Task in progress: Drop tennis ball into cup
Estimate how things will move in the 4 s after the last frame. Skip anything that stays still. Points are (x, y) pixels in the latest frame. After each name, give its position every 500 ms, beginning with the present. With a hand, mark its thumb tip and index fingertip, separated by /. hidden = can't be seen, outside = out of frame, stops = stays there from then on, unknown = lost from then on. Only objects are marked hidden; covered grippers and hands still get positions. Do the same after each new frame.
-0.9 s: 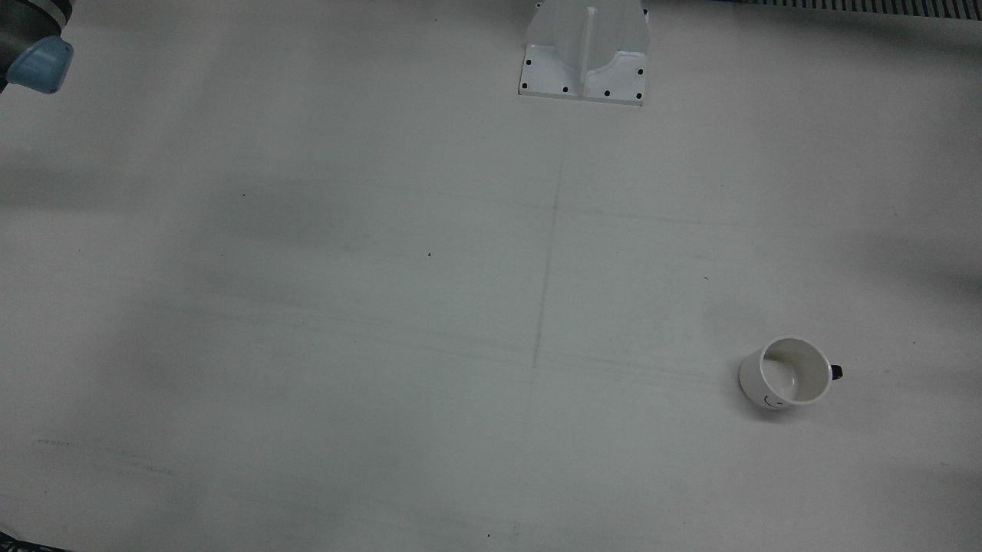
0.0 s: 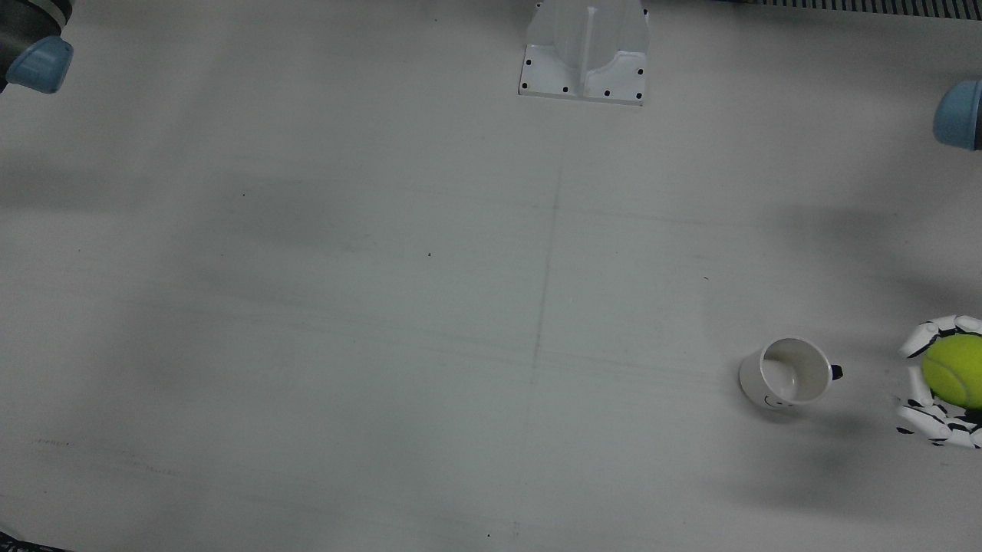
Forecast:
yellow tennis ball: (959, 371) (861, 353) (841, 355) (837, 361) (838, 363) (839, 363) (835, 363) (810, 371) (783, 380)
white five-fingered robot hand: (904, 354)/(899, 409) (815, 336)/(799, 389) (799, 337)/(777, 406) (798, 342)/(772, 432) (799, 343)/(781, 447) (799, 342)/(795, 455) (797, 339)/(791, 451) (829, 350)/(832, 474) (867, 363)/(879, 500)

